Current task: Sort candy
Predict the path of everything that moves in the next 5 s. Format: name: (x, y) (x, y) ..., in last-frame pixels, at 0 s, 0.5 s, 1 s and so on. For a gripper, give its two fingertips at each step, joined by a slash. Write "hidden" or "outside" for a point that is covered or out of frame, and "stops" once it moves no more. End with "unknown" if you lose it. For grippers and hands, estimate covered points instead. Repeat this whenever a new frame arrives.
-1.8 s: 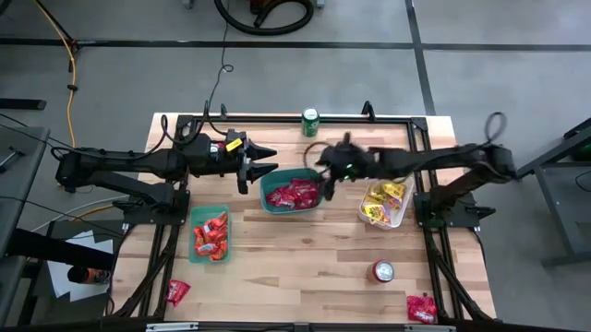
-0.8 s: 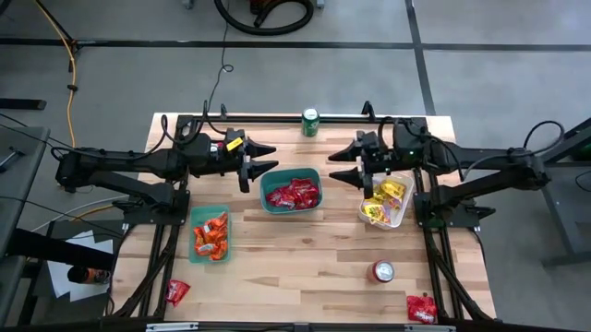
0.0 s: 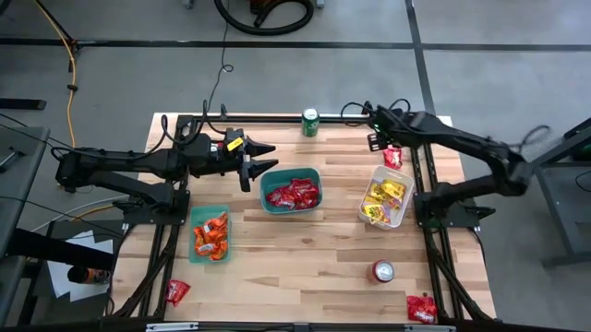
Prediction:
red candy packet: (392, 158) (392, 158) (390, 156) (374, 154) (345, 156) (313, 178) (297, 179) (295, 189) (299, 188) stops
robot's left gripper: (276, 149)/(278, 160) (276, 152)/(278, 164) (276, 154)/(278, 165) (275, 151)/(278, 162) (275, 151)/(278, 162) (277, 166)/(277, 179) (277, 165)/(278, 177) (269, 159)/(269, 172) (263, 149)/(265, 162) (262, 129)/(269, 137) (231, 115)/(241, 119)
robot's right gripper: (385, 140)/(400, 136) (387, 148)/(401, 145) (384, 166)/(398, 166) (378, 144)/(380, 144) (346, 153)/(346, 153) (311, 187)/(311, 187) (302, 186)/(302, 185) (291, 189)/(295, 181) (294, 176)/(298, 163) (302, 171)/(306, 157) (304, 169)/(308, 157)

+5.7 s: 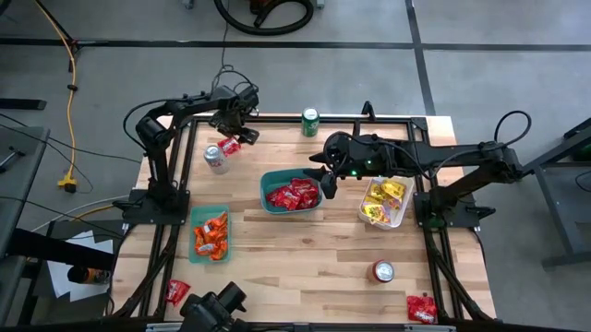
red candy packet: (227, 146) (233, 138) (242, 134) (259, 151) (277, 167) (284, 179) (288, 187) stops
robot's left gripper: (231, 138)/(240, 143) (225, 150)/(233, 155) (252, 124)/(252, 124) (272, 163)/(272, 163) (278, 174)/(278, 174) (287, 186)/(287, 188) (285, 179)/(288, 190) (279, 165)/(277, 181) (283, 166)/(283, 182) (217, 238)/(222, 249) (174, 275)/(182, 289)
robot's right gripper: (304, 171)/(310, 160) (305, 171)/(310, 159) (305, 169)/(311, 156) (305, 171)/(309, 157) (306, 175)/(309, 160) (316, 166)/(319, 151) (318, 168)/(321, 153) (310, 172)/(311, 157) (302, 178)/(303, 162) (307, 175)/(308, 160) (307, 169)/(309, 154)

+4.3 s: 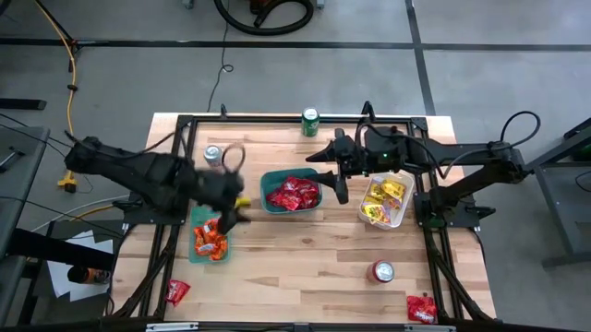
red candy packet: (176, 291) hidden hidden hidden hidden (271, 193) (279, 186) (286, 183) (281, 190) (276, 194) (273, 195)
robot's left gripper: (253, 204)/(255, 218) (181, 265)/(191, 277) (175, 281)/(178, 296) (178, 279)/(178, 294) (179, 288)/(179, 289) (245, 243)/(245, 243) (286, 185)/(286, 185) (286, 175)/(286, 175) (285, 169)/(286, 176) (286, 159)/(286, 174) (285, 158)/(284, 172)
robot's right gripper: (306, 176)/(307, 160) (307, 172)/(309, 157) (307, 168)/(309, 153) (308, 169)/(310, 155) (309, 170)/(311, 155) (310, 174)/(311, 160) (318, 179)/(317, 164) (320, 177)/(321, 162) (320, 177)/(321, 162) (322, 176)/(322, 161) (349, 221)/(349, 210)

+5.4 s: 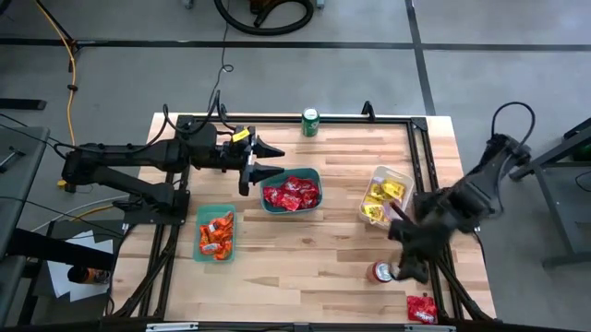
red candy packet: (421, 309) (421, 309) (421, 309) (421, 309) (421, 309) (420, 310) (416, 306) (412, 300) (378, 272) (314, 212) (295, 184)
robot's left gripper: (285, 155)/(284, 169) (285, 155)/(284, 169) (285, 155)/(284, 170) (284, 153)/(284, 167) (284, 151)/(285, 165) (284, 150)/(285, 164) (283, 143)/(285, 157) (283, 140)/(285, 153) (278, 143)/(279, 156) (268, 138)/(268, 152) (269, 143)/(269, 156)
robot's right gripper: (395, 277)/(397, 265) (422, 303)/(427, 290) (417, 309)/(422, 298) (422, 309)/(422, 295) (420, 310)/(419, 296) (426, 315)/(425, 305) (419, 316)/(419, 315) (424, 309)/(424, 309) (386, 273)/(386, 273) (321, 214)/(321, 214) (301, 188)/(301, 188)

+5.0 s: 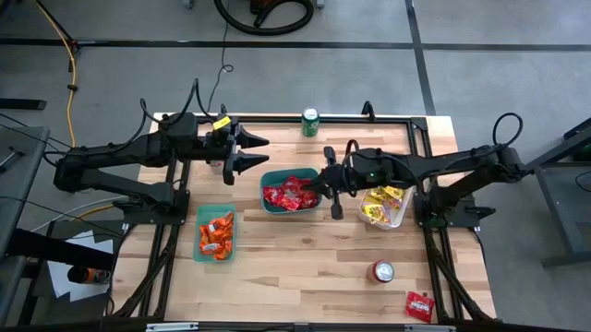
red candy packet: (295, 184) (293, 166) (293, 185) stops
red candy packet: (420, 307) (420, 307) (420, 307) (420, 307) (420, 307) (420, 307) (420, 307) (420, 307) (420, 306) (419, 300) (417, 295)
robot's right gripper: (301, 188)/(301, 188) (299, 169)/(299, 169) (293, 185)/(293, 185) (293, 194)/(296, 183) (348, 229)/(347, 216) (411, 266)/(415, 255) (424, 304)/(427, 292) (418, 311)/(420, 298) (417, 313)/(419, 300) (418, 304)/(418, 304) (423, 296)/(423, 296)

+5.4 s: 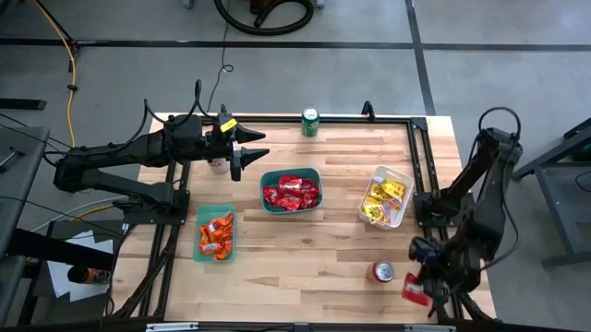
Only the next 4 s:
red candy packet: (416, 290) (364, 246) (312, 201) (294, 179) (296, 177) (289, 195) stops
robot's left gripper: (266, 136)/(269, 149) (268, 147)/(269, 161) (275, 165)/(275, 180) (275, 164)/(274, 179) (265, 154)/(265, 170) (256, 155)/(257, 171) (252, 155)/(253, 171) (240, 174)/(240, 175) (236, 173)/(236, 174)
robot's right gripper: (418, 283)/(418, 283) (348, 220)/(348, 220) (307, 178)/(307, 178) (299, 180)/(299, 180) (294, 168)/(294, 168) (289, 187)/(289, 185) (296, 185)/(300, 173) (346, 169)/(347, 168) (368, 184)/(368, 184)

